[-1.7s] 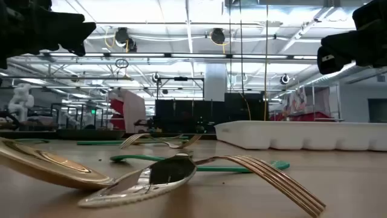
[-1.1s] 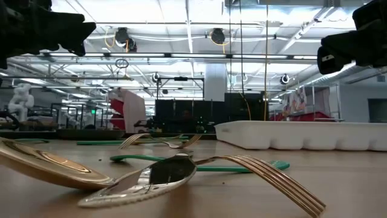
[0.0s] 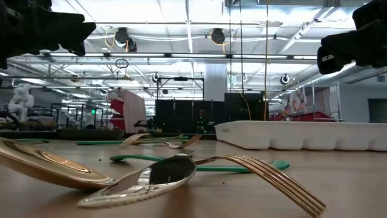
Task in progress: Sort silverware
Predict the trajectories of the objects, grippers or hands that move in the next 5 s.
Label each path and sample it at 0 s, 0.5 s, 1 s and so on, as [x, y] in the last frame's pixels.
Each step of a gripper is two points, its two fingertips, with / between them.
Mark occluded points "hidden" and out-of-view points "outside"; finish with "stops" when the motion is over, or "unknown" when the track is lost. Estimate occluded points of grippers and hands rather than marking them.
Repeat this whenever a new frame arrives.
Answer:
robot's left gripper: [95, 26]/[83, 19] [92, 31]/[80, 28] outside outside outside outside outside [173, 60]/[173, 56] [172, 76]/[165, 77] [161, 86]/[171, 82] [156, 109]/[168, 105]
robot's right gripper: [325, 40]/[323, 41] [323, 39]/[321, 41] [312, 21]/[310, 23] [316, 2]/[314, 4] outside/[316, 1] outside/[316, 0] [312, 6]/[308, 15] [305, 23]/[300, 39] [305, 23]/[300, 41] [305, 23]/[300, 41] [304, 27]/[299, 44]

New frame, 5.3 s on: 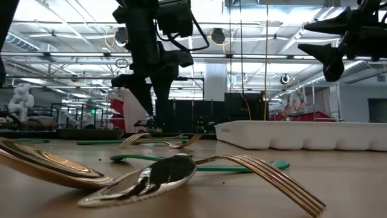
gold fork with green handle: [143, 140] [143, 140] [142, 140] [141, 140] [149, 133] [191, 102] [232, 70] [257, 69] [271, 89] [239, 90] [232, 101]
robot's left gripper: [148, 116]/[160, 113] [144, 123]/[156, 122] [140, 138]/[153, 138] [141, 148]/[149, 149] [139, 143]/[147, 143] [158, 109]/[165, 108] [231, 69]/[238, 63] [276, 59]/[279, 50] [288, 80]/[290, 72] [233, 93]/[240, 88] [228, 108]/[236, 103]
robot's right gripper: [304, 28]/[299, 45] [304, 29]/[299, 46] [304, 29]/[299, 46] [304, 28]/[299, 46] [304, 29]/[299, 46] [304, 30]/[299, 47] [304, 27]/[299, 45] [312, 7]/[303, 27] [315, 1]/[306, 21] [314, 3]/[305, 22] [313, 5]/[304, 24]

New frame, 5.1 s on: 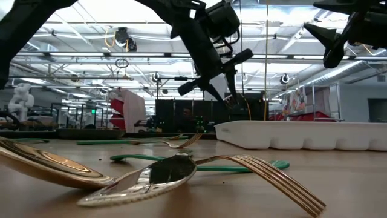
gold fork with green handle: [232, 103] [245, 101] [254, 98] [245, 86] [229, 99] [236, 110] [236, 113] hidden hidden hidden hidden
robot's left gripper: [229, 107]/[237, 103] [246, 104]/[253, 98] [263, 109]/[270, 101] [247, 88]/[251, 80] [235, 108]/[238, 99] [241, 117]/[245, 108] [238, 122]/[244, 111] [237, 124]/[245, 108] [241, 39]/[240, 21] [170, 55]/[177, 51] [152, 32]/[151, 16]
robot's right gripper: [313, 5]/[304, 24] [312, 6]/[304, 25] [311, 8]/[303, 27] [311, 8]/[303, 27] [311, 9]/[303, 28] [310, 11]/[302, 30] [309, 12]/[302, 31] stops

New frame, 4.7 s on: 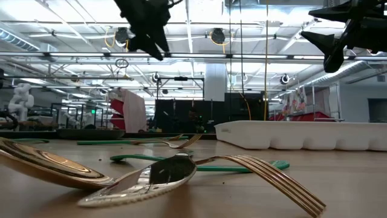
gold spoon with green handle: hidden hidden hidden hidden hidden hidden hidden hidden hidden [310, 54] [303, 67]
robot's left gripper: [161, 57]/[166, 48] [137, 3]/outside outside [77, 9]/outside [76, 13]/outside [79, 11]/outside [81, 11]/outside [82, 12]/outside [83, 13]/[85, 2] [87, 12]/[89, 1] [93, 9]/outside
robot's right gripper: [308, 14]/[302, 32] [308, 15]/[301, 34] [302, 19]/[294, 40] outside outside outside outside outside outside [357, 87]/[357, 87] [281, 38]/[281, 38]

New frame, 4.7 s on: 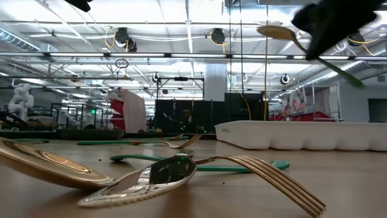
gold spoon with green handle: [310, 54] [298, 75] [287, 95] [277, 113] [270, 114] hidden hidden hidden hidden hidden hidden
robot's left gripper: [89, 11]/[92, 2] [96, 7]/outside [102, 9]/[108, 2] [104, 13]/[111, 5] [110, 18]/[119, 12] [124, 11]/[137, 3] [123, 14]/[136, 6] [123, 15]/[136, 8] [123, 15]/[135, 8] [124, 15]/[137, 7] outside
robot's right gripper: [305, 57]/[305, 57] [278, 45]/[278, 45] [267, 74]/[267, 74] [264, 110]/[264, 110] [260, 111]/[260, 111] [259, 86]/[259, 86] [263, 124]/[263, 124] [264, 138]/[264, 138] [266, 139]/[260, 137] [252, 103]/[242, 98] [206, 18]/[208, 18]

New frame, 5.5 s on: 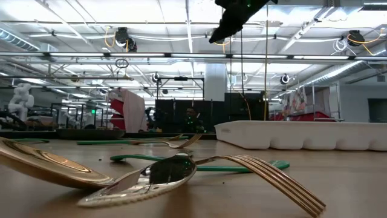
gold spoon with green handle: [157, 137] [157, 137] [157, 137] [157, 137] [157, 137] [157, 137] [157, 137] [157, 137] [157, 136] [159, 128] [161, 125]
gold utensil with green handle: [169, 138] [169, 138] [169, 138] [169, 138] [169, 138] [169, 138] [169, 138] [169, 138] [170, 138] [172, 130] [174, 127]
robot's left gripper: outside outside outside [129, 43]/[136, 39] [164, 100]/[170, 94] [163, 117]/[166, 115] [164, 129]/[164, 129] [164, 140]/[163, 141] [164, 142]/[164, 142] [167, 126]/[167, 126] [168, 126]/[168, 126]
robot's right gripper: [209, 41]/[209, 42] [173, 82]/[173, 82] [153, 99]/[155, 100] [186, 64]/[185, 69] outside outside outside outside outside outside [264, 1]/[261, 5]

